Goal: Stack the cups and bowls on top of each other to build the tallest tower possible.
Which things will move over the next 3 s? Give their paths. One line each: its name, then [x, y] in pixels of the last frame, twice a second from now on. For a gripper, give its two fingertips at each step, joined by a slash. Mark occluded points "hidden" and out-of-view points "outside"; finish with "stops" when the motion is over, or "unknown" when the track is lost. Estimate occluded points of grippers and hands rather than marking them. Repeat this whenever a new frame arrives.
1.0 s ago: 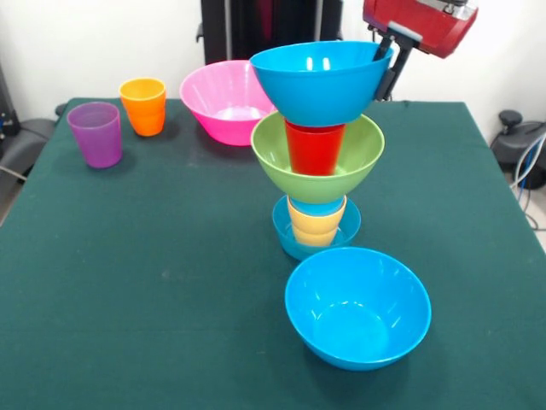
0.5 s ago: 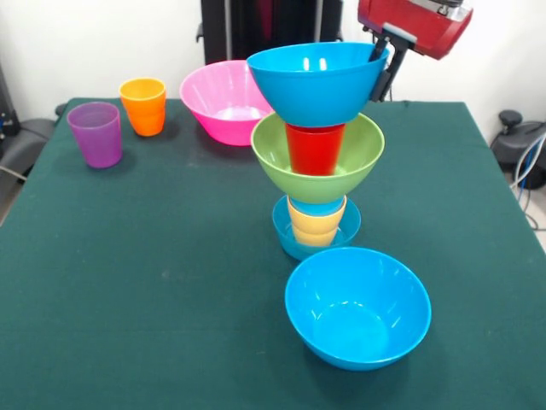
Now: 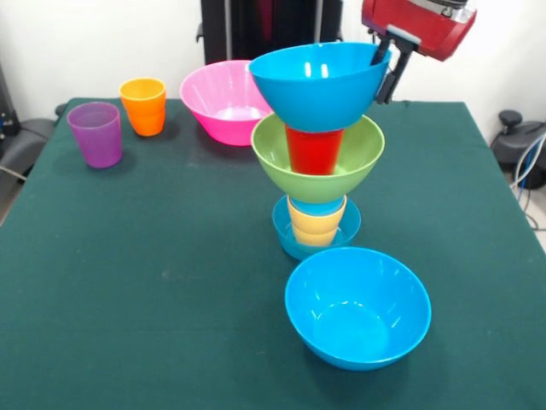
gripper: [379, 101]/[375, 99] [395, 111]/[361, 94] [397, 106]/[363, 90] [398, 93]/[371, 81] [386, 84]/[386, 84] stops

